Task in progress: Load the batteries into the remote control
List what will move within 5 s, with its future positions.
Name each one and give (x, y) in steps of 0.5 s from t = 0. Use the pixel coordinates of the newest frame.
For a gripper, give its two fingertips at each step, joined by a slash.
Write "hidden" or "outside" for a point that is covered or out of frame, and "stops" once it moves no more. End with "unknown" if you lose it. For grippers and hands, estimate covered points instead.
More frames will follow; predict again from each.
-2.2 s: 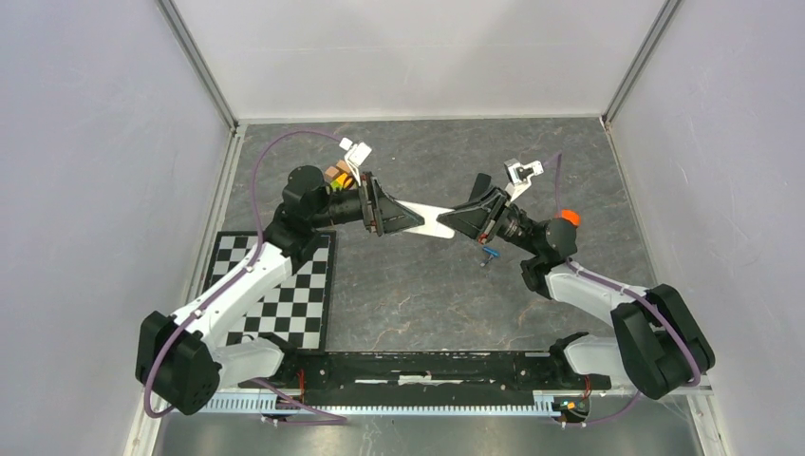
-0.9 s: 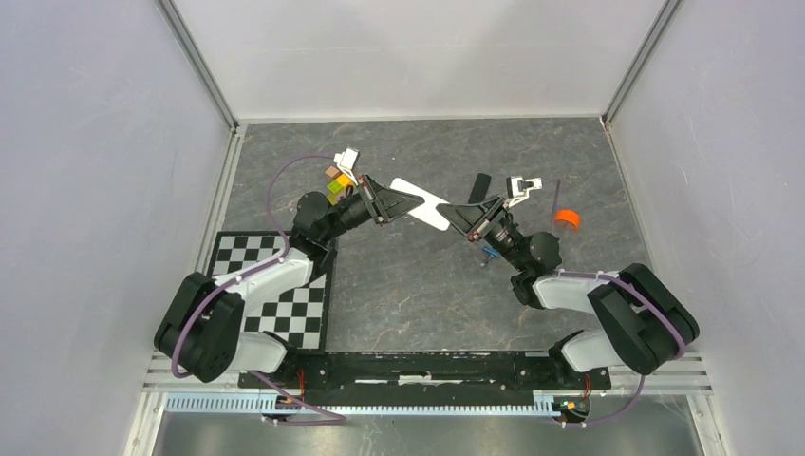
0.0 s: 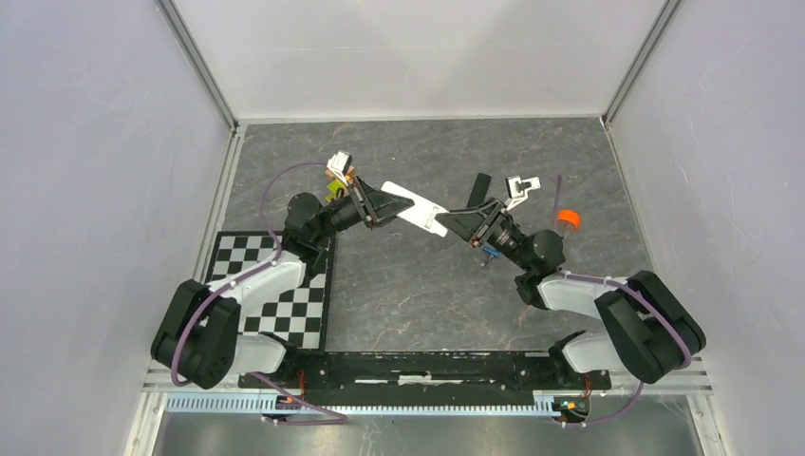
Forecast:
white remote control: (415, 209) (403, 200) (396, 215) (407, 234) (413, 243) (411, 241) (409, 236) (407, 229) (405, 219) (404, 213) (399, 213)
white battery cover: (435, 224) (379, 255) (342, 268) stops
robot's left gripper: (412, 201)/(412, 200) (405, 195)/(405, 193) (394, 214)/(397, 213) (407, 232)/(409, 232) (413, 240)/(414, 242) (413, 241)/(415, 243) (409, 234)/(411, 236) (408, 227)/(410, 229) (406, 210)/(408, 212) (407, 207)/(407, 208) (404, 210)/(406, 214)
robot's right gripper: (436, 216)/(436, 214) (432, 219)/(434, 220) (439, 235)/(454, 233) (478, 252)/(495, 250) (444, 252)/(460, 235) (468, 234)/(488, 228) (484, 252)/(497, 252) (486, 251)/(501, 252) (435, 231)/(446, 217) (426, 224)/(427, 220) (423, 219)/(423, 218)

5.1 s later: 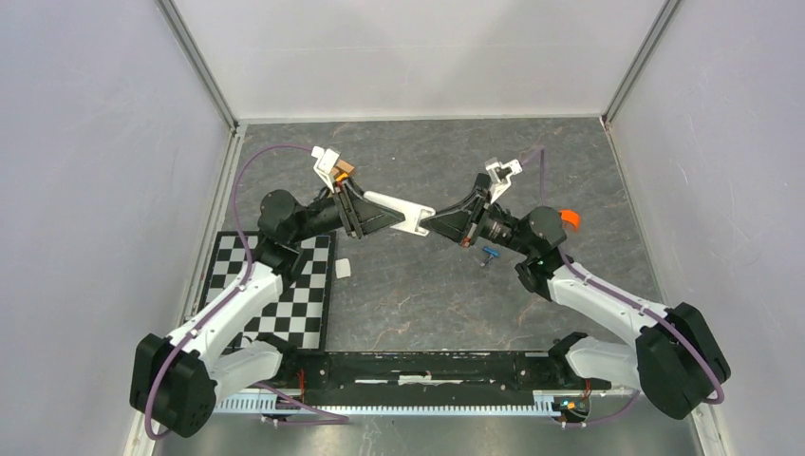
white remote control: (399, 213) (397, 218) (388, 217) (383, 215) stops
black battery: (485, 261) (485, 261) (485, 261) (485, 261) (488, 263) (492, 265) (496, 267) (500, 272) (504, 276) (502, 275) hidden
robot's left gripper: (403, 211)/(405, 216) (402, 219)/(403, 220) (390, 215)/(393, 216) stops
robot's right gripper: (422, 218)/(422, 218) (421, 223)/(423, 219) (465, 214)/(483, 215) (488, 247)/(506, 246) (487, 252)/(504, 249) (493, 255)/(508, 251) (497, 262)/(510, 259) (504, 256)/(516, 254) (515, 273)/(522, 271) (503, 275)/(519, 271) (497, 271)/(511, 266)

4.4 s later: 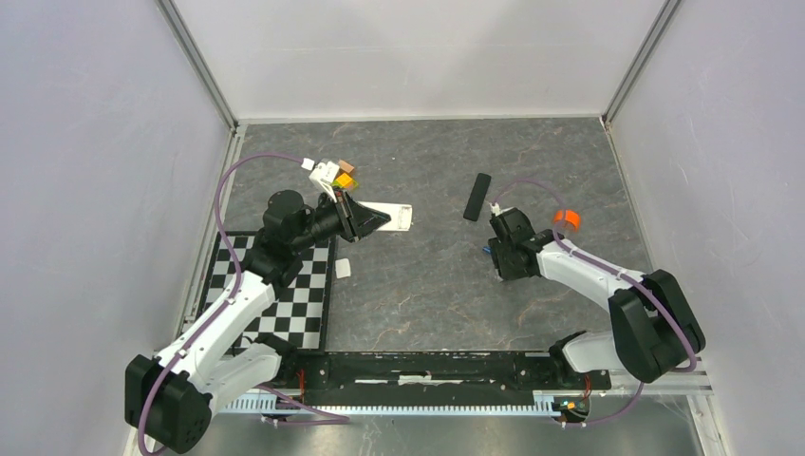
white remote control: (382, 215) (381, 216) (381, 217) (381, 217) (386, 214) (393, 206) (397, 200) (401, 194) stops
black battery: (502, 275) hidden hidden hidden hidden hidden hidden (425, 193) stops
robot's left gripper: (386, 215)/(389, 216) (386, 216)/(389, 217) (386, 216)/(389, 217) (386, 216)/(388, 217) (390, 213)/(392, 214) (405, 203)/(406, 203) (410, 197)/(410, 197) stops
robot's right gripper: (504, 275)/(519, 272) (497, 271)/(513, 266) (491, 267)/(497, 264) (492, 267)/(494, 267) (485, 224)/(485, 224) (446, 189)/(446, 189) (428, 179)/(428, 179) stops

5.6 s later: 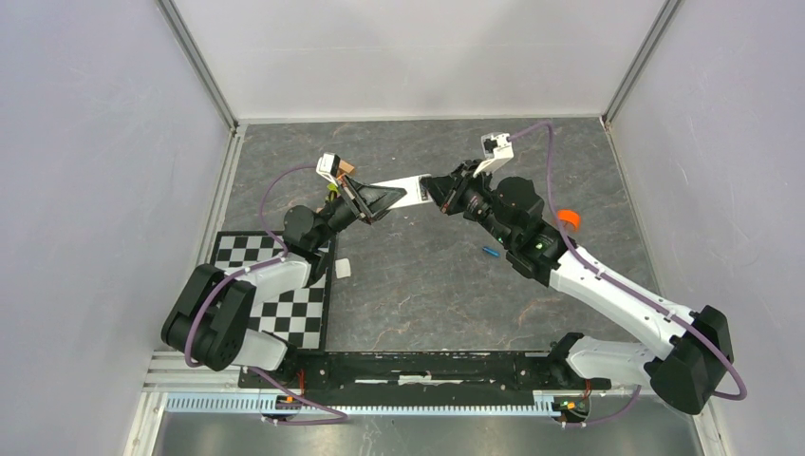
robot's right gripper: (425, 176)/(426, 176) (426, 179)/(433, 178) (428, 194)/(450, 197) (416, 180)/(427, 189) (416, 162)/(421, 176) (416, 162)/(418, 172) (415, 165)/(416, 170) (432, 157)/(435, 165) (424, 162)/(426, 163) (421, 164)/(423, 164) (446, 194)/(459, 191)

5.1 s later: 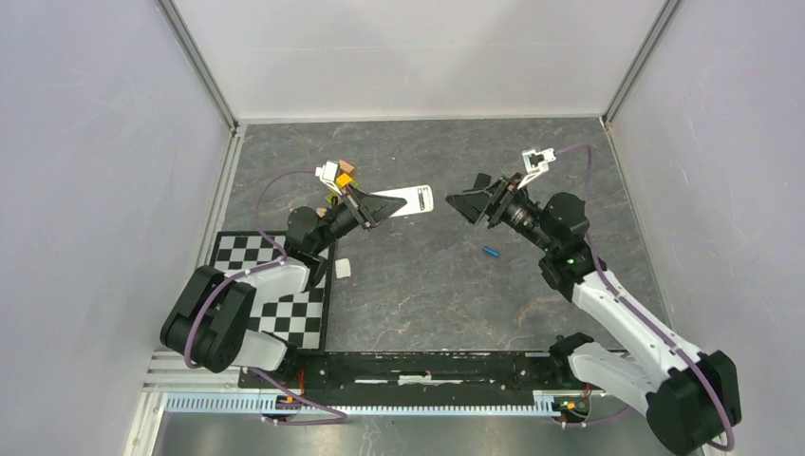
white remote control: (401, 202) (398, 220) (399, 225) (398, 225) (398, 226) (398, 227) (393, 224) (377, 209) (367, 203) stops
black battery: (421, 199) (418, 219) (419, 225) (418, 226) (418, 227) (418, 227) (413, 224) (396, 206) (385, 199) stops
robot's left gripper: (405, 200)/(405, 200) (401, 218)/(402, 218) (403, 223)/(404, 224) (402, 224)/(403, 224) (401, 224)/(402, 225) (401, 225)/(402, 225) (399, 223)/(400, 223) (386, 208)/(388, 208) (368, 200)/(371, 199) stops
robot's right gripper: (448, 196)/(462, 192) (480, 245)/(503, 238) (486, 256)/(506, 246) (479, 243)/(498, 241) (474, 248)/(493, 254) (489, 251)/(499, 252) (477, 252)/(477, 252) (471, 261)/(471, 261) (463, 252)/(474, 241) (449, 259)/(468, 259) (463, 263)/(481, 267)

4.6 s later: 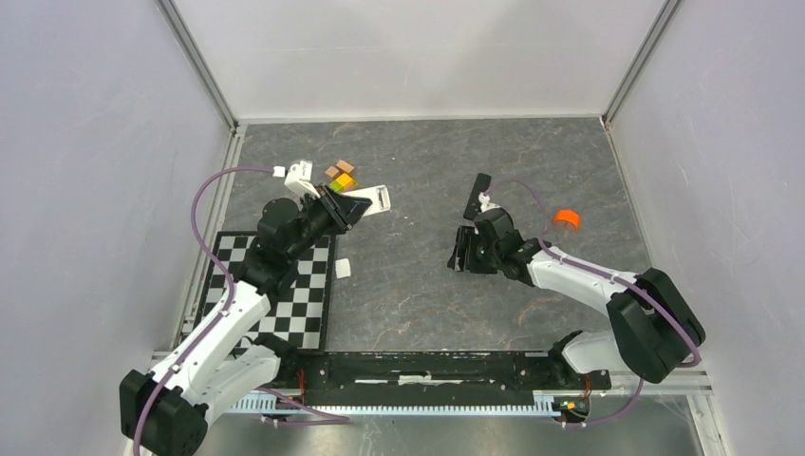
white remote control: (364, 202) (364, 202) (364, 203) (364, 204) (365, 206) (366, 209) (381, 219) (398, 236) (407, 241) stops
black battery: (381, 198) (381, 198) (381, 200) (382, 201) (382, 203) (383, 207) (399, 219) (414, 238) (423, 245) stops
blue battery: hidden hidden (474, 257) (474, 258) hidden hidden hidden hidden (444, 253) (434, 249) (430, 245)
robot's left gripper: (365, 200)/(368, 199) (366, 201)/(369, 200) (366, 201)/(369, 200) (367, 202)/(371, 201) (367, 203)/(370, 202) (367, 206)/(370, 205) (384, 219)/(387, 219) (401, 236)/(403, 235) (411, 243)/(413, 242) stops
robot's right gripper: (451, 263)/(469, 264) (464, 261)/(482, 265) (470, 246)/(485, 249) (475, 250)/(485, 249) (474, 256)/(490, 255) (481, 262)/(481, 262) (481, 262)/(481, 262) (474, 267)/(474, 267) (444, 252)/(444, 252) (435, 249)/(435, 249) (430, 246)/(434, 246)

